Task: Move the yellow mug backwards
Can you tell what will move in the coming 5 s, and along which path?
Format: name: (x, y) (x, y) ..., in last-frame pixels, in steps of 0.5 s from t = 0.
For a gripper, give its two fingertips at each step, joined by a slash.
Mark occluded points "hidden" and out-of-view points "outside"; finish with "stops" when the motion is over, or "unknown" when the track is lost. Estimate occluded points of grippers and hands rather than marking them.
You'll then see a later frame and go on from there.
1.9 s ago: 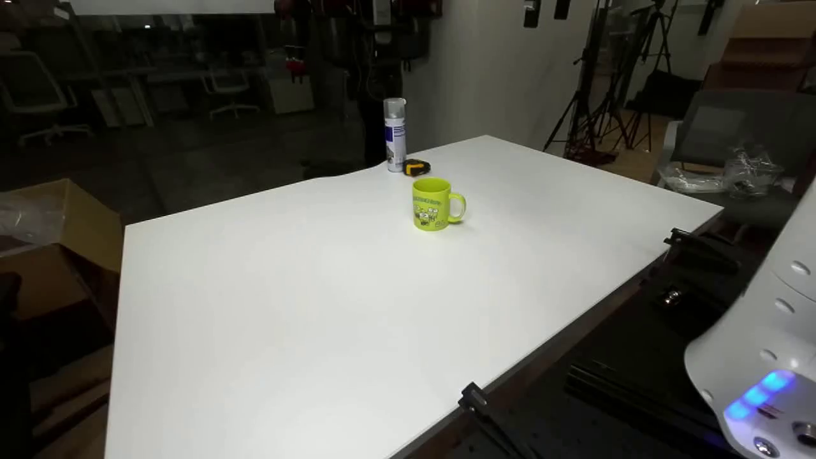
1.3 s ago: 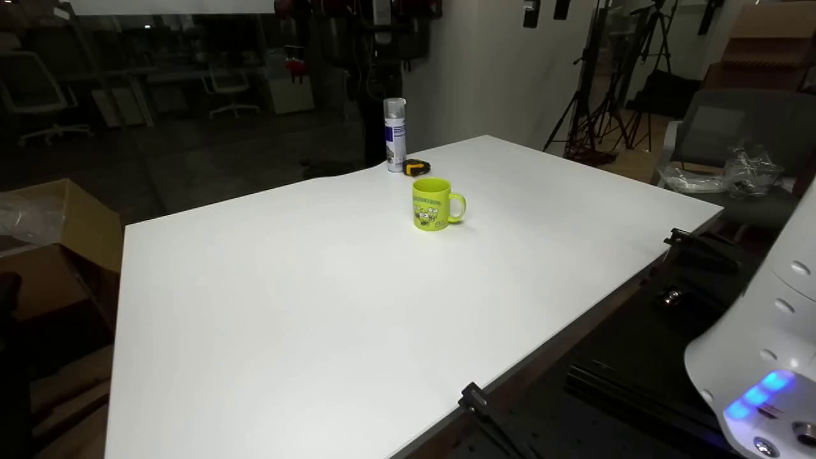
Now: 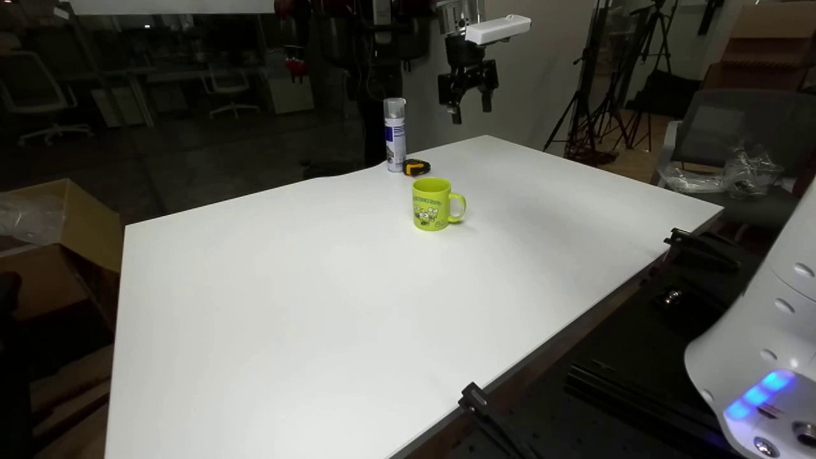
gripper: (486, 112)/(458, 124) (477, 116)/(451, 128) (449, 144)/(424, 157) (441, 168)/(416, 181) (446, 177)/(418, 188) (458, 179)/(428, 189) (479, 180)/(446, 189) (491, 179)/(458, 187) (487, 170)/(453, 177) (479, 169)/(447, 176) (477, 184)/(448, 190)

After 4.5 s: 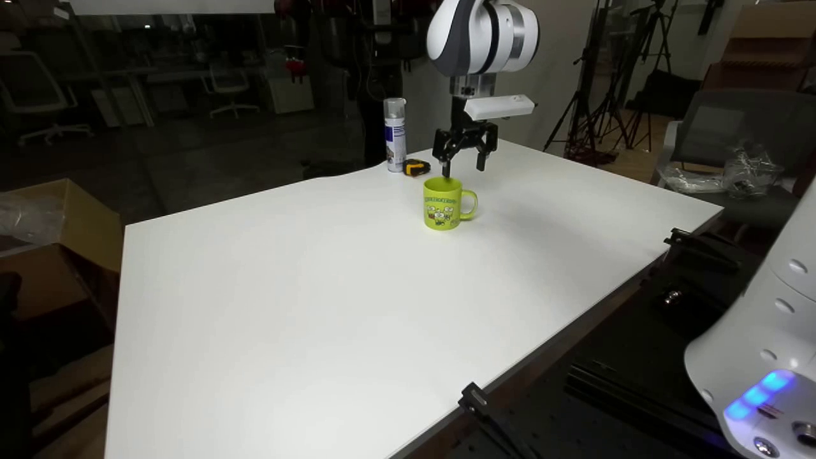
yellow-green mug: (446, 204) (446, 204) (447, 203) (445, 201) (442, 199) (426, 194) (406, 187) (393, 184) (381, 181) stops
gripper: (478, 170)/(447, 176) (476, 185)/(448, 191) (462, 191)/(449, 194) (453, 190)/(450, 191) (452, 190)/(450, 191) (438, 187)/(435, 188) (417, 178)/(414, 178) (406, 177)/(403, 178) (394, 172)/(391, 173) (394, 172)/(386, 175) (396, 163)/(374, 170)

